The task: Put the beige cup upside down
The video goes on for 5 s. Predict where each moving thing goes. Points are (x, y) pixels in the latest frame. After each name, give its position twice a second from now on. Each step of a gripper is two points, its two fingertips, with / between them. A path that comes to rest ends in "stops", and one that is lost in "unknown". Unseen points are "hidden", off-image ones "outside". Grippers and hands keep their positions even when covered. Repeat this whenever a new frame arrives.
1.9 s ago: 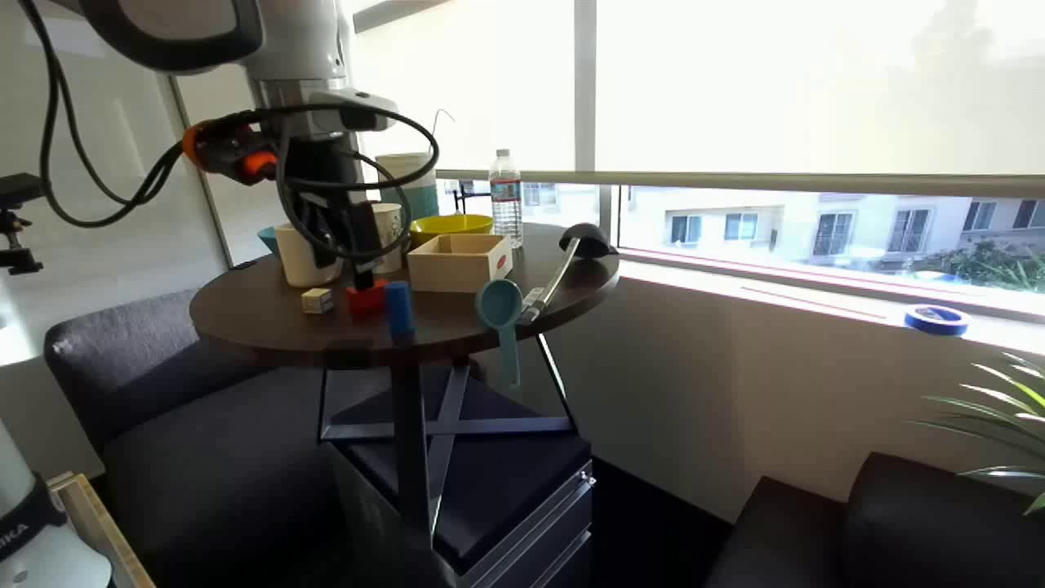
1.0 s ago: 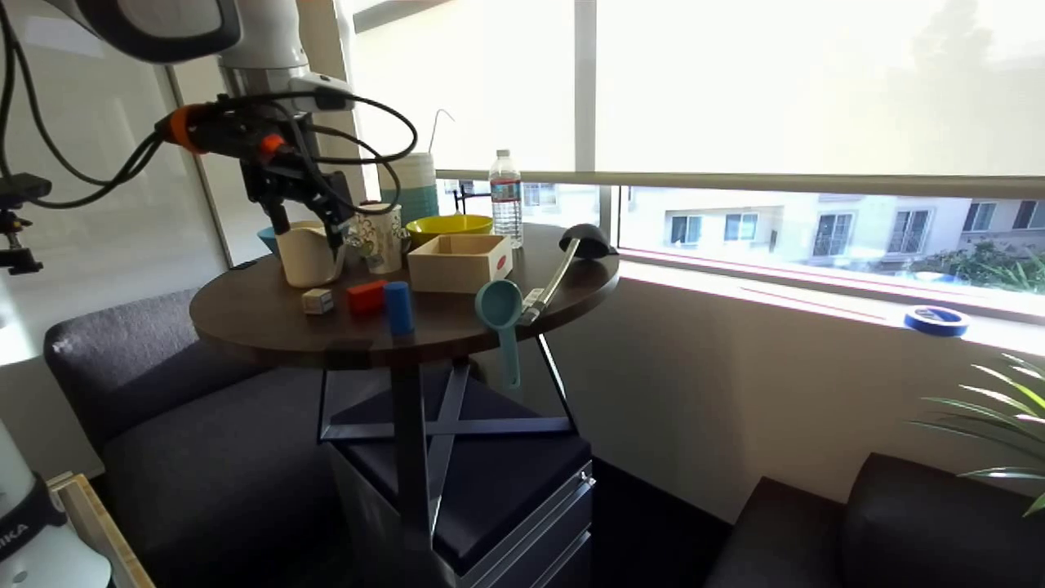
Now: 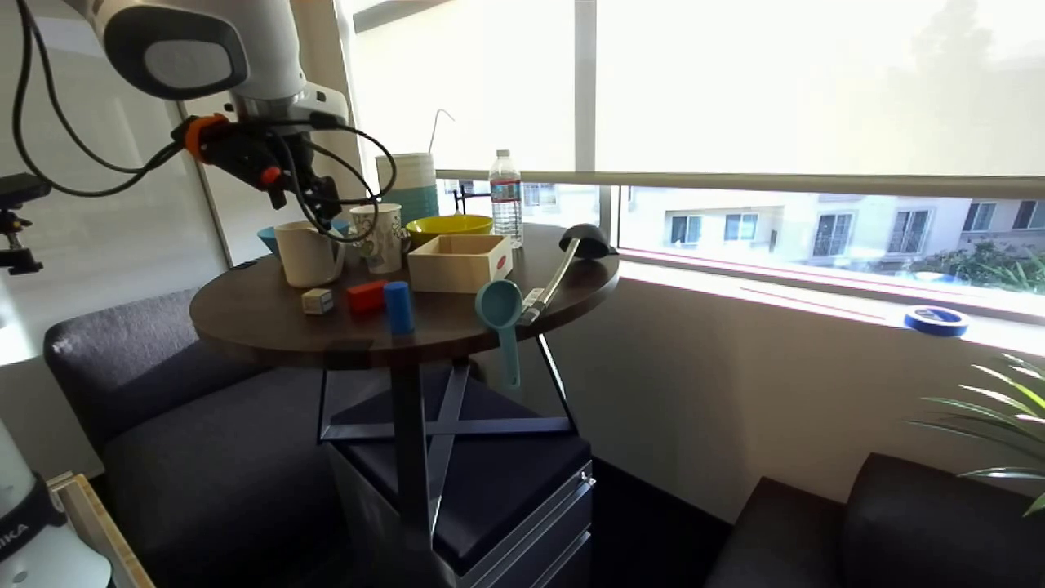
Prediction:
gripper: (323, 231)/(282, 208) (329, 248)/(298, 223) (325, 265)/(307, 246) (322, 277)/(302, 250) (319, 279)/(308, 261) (304, 262)/(303, 259) (297, 270)/(296, 267) (302, 280)/(296, 268) (312, 292)/(295, 260) (316, 297)/(295, 263) (317, 285)/(294, 253)

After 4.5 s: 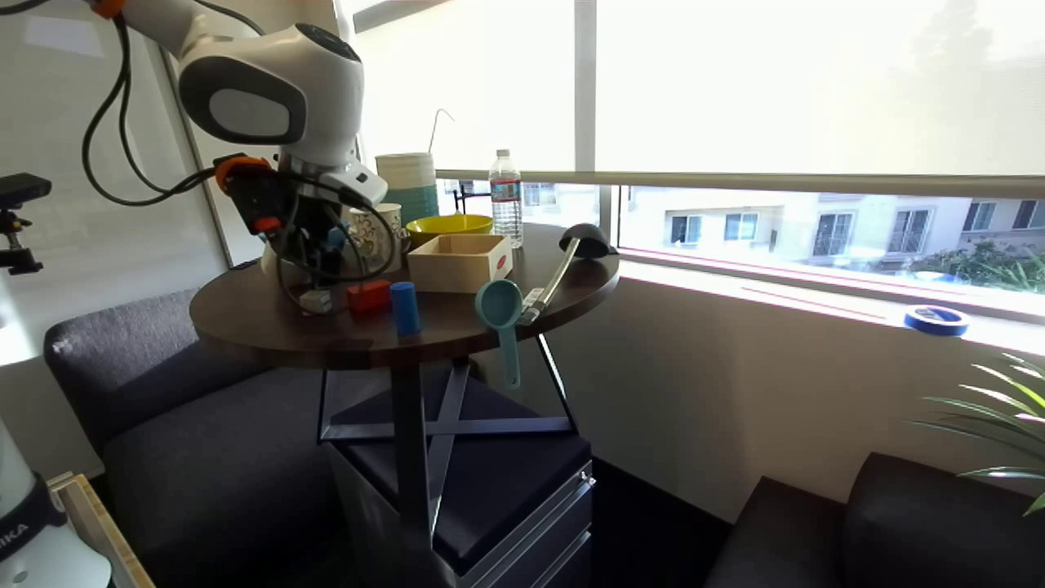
small wooden letter cube: (315, 302) (315, 303) (314, 303) (313, 304) (303, 306) (294, 307) stops
gripper: (316, 296)/(295, 262) (317, 284)/(293, 253) (316, 283)/(299, 253) (312, 293)/(304, 266) (286, 297)/(281, 271) (296, 286)/(279, 266) (292, 256)/(252, 242) (277, 246)/(223, 241) (296, 233)/(238, 239) (292, 245)/(232, 250) (287, 245)/(227, 253)

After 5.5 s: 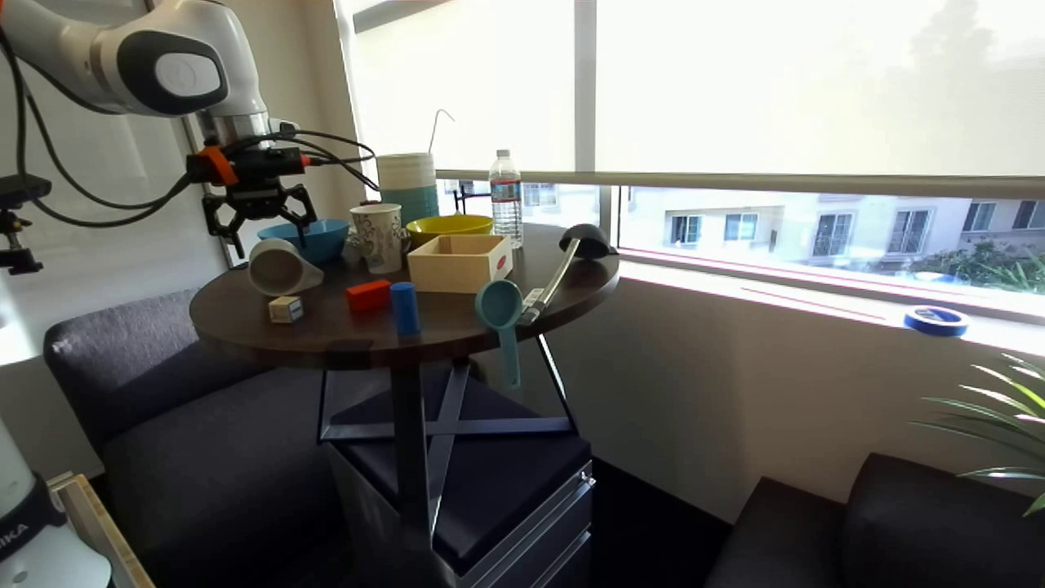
beige cup: (284, 268) (284, 268) (282, 268) (285, 266) (286, 250) (289, 239) (290, 240) (290, 243) stops
gripper: (302, 246)/(246, 255) (302, 253)/(246, 260) (299, 255)/(243, 259) (301, 253)/(252, 255) (300, 235)/(251, 234) (304, 212)/(255, 209) (309, 214)/(261, 209) (309, 221)/(262, 214) (309, 227)/(262, 218) stops

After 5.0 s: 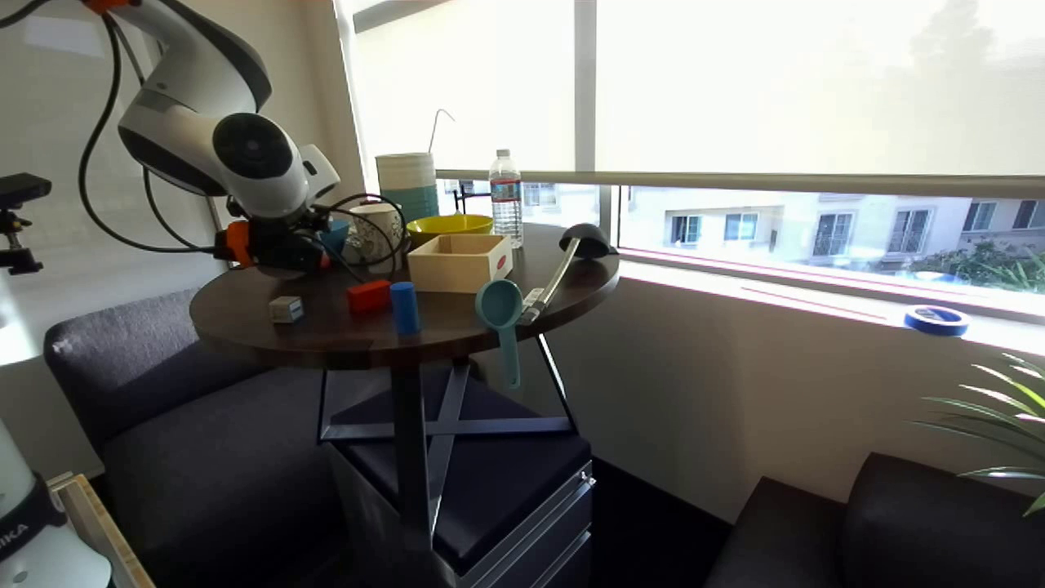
gripper: (309, 231)/(258, 222) (310, 231)/(263, 223) (313, 220)/(265, 212) (306, 232)/(257, 220) (306, 234)/(258, 222) (309, 234)/(261, 222) (311, 234)/(262, 222) (316, 235)/(261, 222) (318, 236)/(263, 225) (318, 206)/(261, 207) (298, 180)/(239, 180)

